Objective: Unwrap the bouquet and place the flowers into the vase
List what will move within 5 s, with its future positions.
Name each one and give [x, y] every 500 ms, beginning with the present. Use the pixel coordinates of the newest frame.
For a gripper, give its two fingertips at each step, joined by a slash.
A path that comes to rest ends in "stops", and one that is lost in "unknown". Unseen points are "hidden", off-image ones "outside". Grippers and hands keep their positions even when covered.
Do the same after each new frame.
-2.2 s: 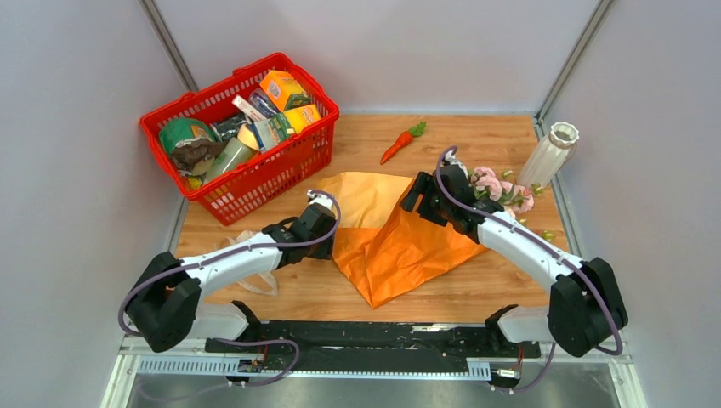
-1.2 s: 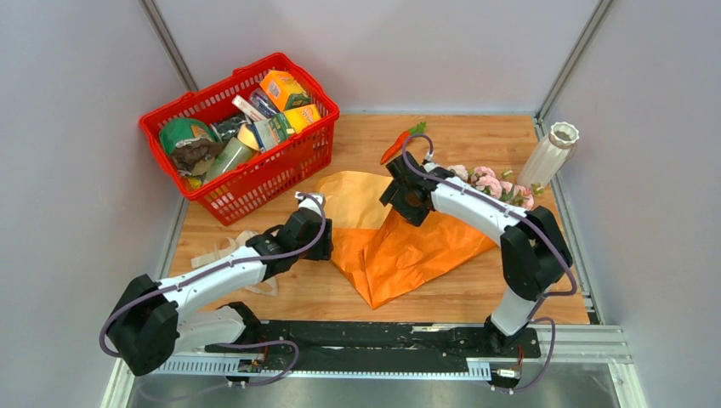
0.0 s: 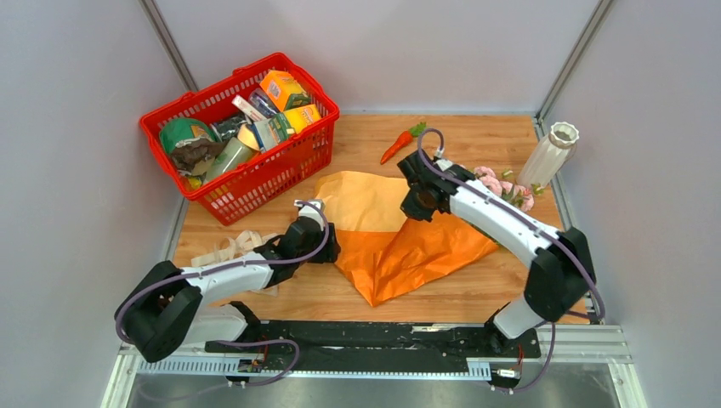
orange wrapping paper: [395, 232] [394, 230] [395, 229] [401, 234] [408, 240] [411, 242] stops
robot's left gripper: [322, 247]/[339, 247] [328, 241]/[328, 241] [327, 238]/[327, 238] [330, 240]/[330, 240] [326, 240]/[326, 240] [327, 239]/[327, 239] [328, 230]/[328, 230] [326, 221]/[332, 221] [364, 241]/[373, 245] [371, 289]/[379, 294] [346, 217]/[358, 220]
robot's right gripper: [410, 214]/[410, 214] [444, 256]/[444, 256] [465, 259]/[471, 264] [431, 201]/[440, 205] [426, 263]/[434, 264] [430, 264]/[439, 267] [419, 259]/[429, 261] [419, 238]/[429, 240] [418, 219]/[429, 221] [404, 244]/[421, 245] [425, 230]/[433, 232]

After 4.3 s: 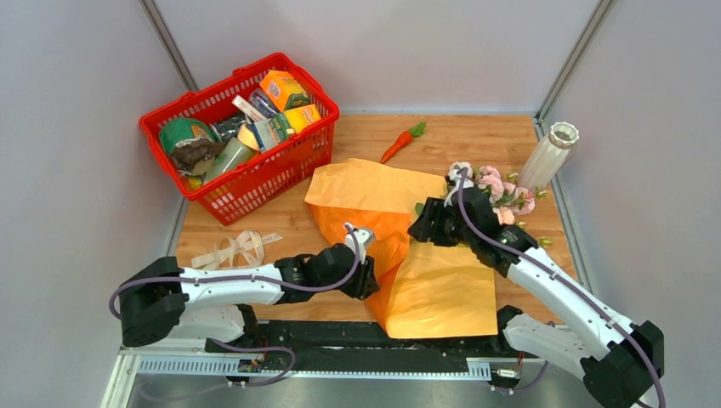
orange wrapping paper: [411, 243] [412, 244] [413, 244] [408, 247] [398, 252] [391, 254] [389, 256] stops
robot's left gripper: [371, 283]/[379, 287] [353, 239]/[364, 243] [338, 222]/[354, 228] [328, 218]/[353, 226] [336, 249]/[357, 253] [305, 293]/[327, 287] [298, 301]/[319, 292] [315, 244]/[341, 247] [335, 214]/[360, 232] [342, 212]/[364, 233] [326, 203]/[350, 222]
robot's right gripper: [408, 232]/[425, 233] [409, 240]/[422, 241] [420, 234]/[426, 235] [358, 264]/[364, 263] [367, 273]/[376, 274] [418, 282]/[429, 291] [444, 301]/[453, 311] [432, 240]/[447, 252] [434, 206]/[447, 216] [434, 213]/[442, 223] [435, 214]/[441, 222]

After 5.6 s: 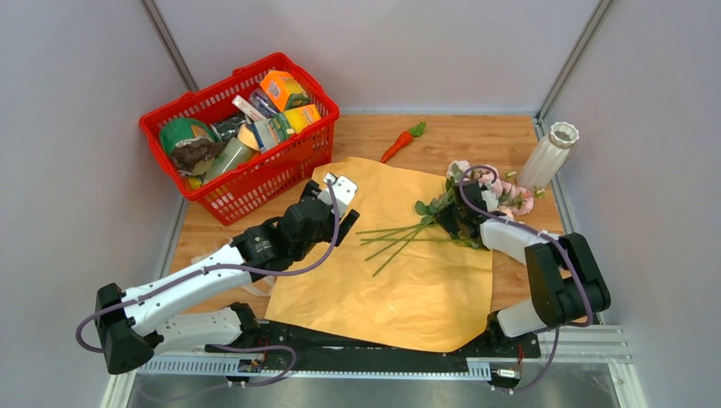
pink rose stem with bud: [455, 207] [461, 194] [488, 131] [528, 81] [569, 66] [610, 51] [601, 63] [576, 83] [555, 104] [557, 111] [557, 114]
robot's right gripper: [436, 214]/[438, 218] [443, 198]/[443, 198] [452, 160]/[452, 160] [520, 84]/[520, 84] [614, 42]/[614, 42] [609, 59]/[610, 59] [581, 93]/[592, 97] [570, 114]/[591, 130] [517, 153]/[530, 165] [483, 217]/[487, 228] [480, 234]/[483, 247]

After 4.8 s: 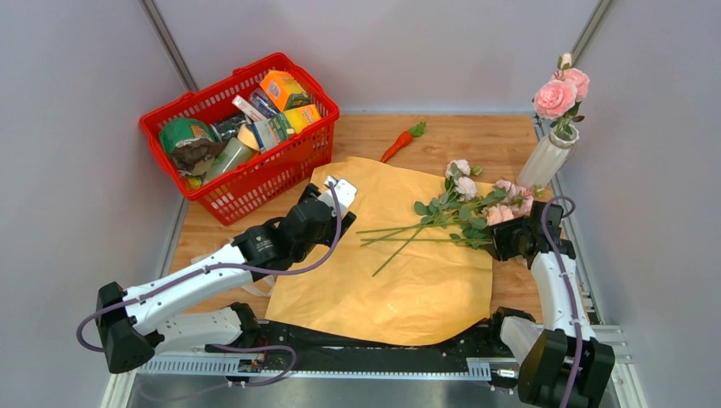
peach rose stem with bud: [478, 240] [478, 240] [478, 240] [481, 239] [486, 225] [508, 199] [611, 134] [656, 97] [662, 79] [652, 77] [624, 100]
robot's right gripper: [480, 231]/[483, 244] [479, 241]/[483, 254] [482, 238]/[484, 250] [487, 237]/[487, 239] [496, 224]/[496, 225] [513, 198]/[514, 199] [590, 134]/[591, 135] [652, 97]/[653, 98] [666, 70]/[668, 71] [642, 77]/[644, 78] [609, 97]/[623, 105]

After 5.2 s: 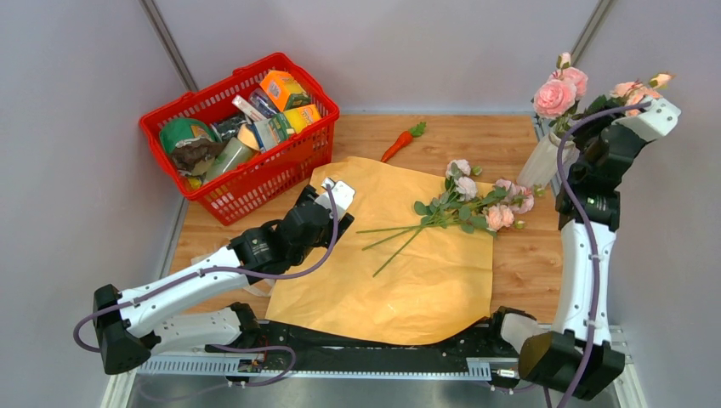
large pink rose stem: [470, 213] [470, 213] [470, 213] [470, 213] [470, 213] [470, 213] [470, 212] [476, 200] [474, 203] [469, 208] [469, 194]
robot's right gripper: [595, 113]/[616, 129] [549, 140]/[560, 149] [491, 198]/[496, 206] [453, 220]/[456, 226] [448, 216]/[451, 222] [450, 210]/[452, 216] [447, 212]/[448, 215] [452, 196]/[453, 197] [451, 203]/[452, 204] [447, 215]/[447, 215] [451, 198]/[451, 198]

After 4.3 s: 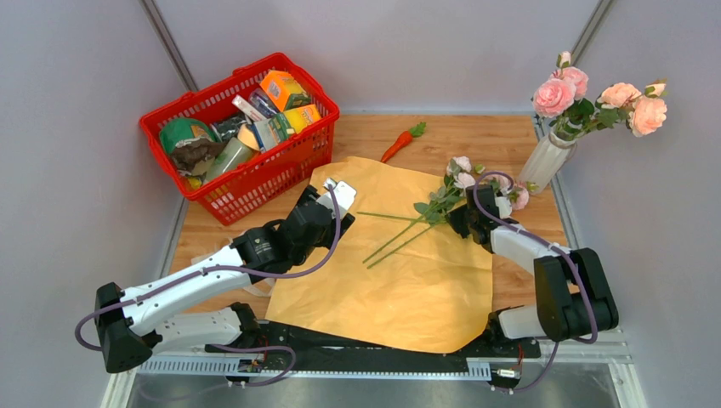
large pink rose stem: [469, 213] [469, 198] [470, 184] [501, 137] [542, 81] [592, 43] [638, 40] [640, 45] [626, 60] [610, 88] [601, 103]
robot's right gripper: [447, 216]/[447, 216] [449, 205]/[449, 205] [452, 194]/[452, 194] [437, 169]/[437, 169] [460, 120]/[460, 120] [565, 90]/[565, 90] [606, 78]/[606, 78] [607, 76]/[607, 76] [585, 96]/[597, 101] [566, 123]/[586, 137] [545, 150]/[563, 164]

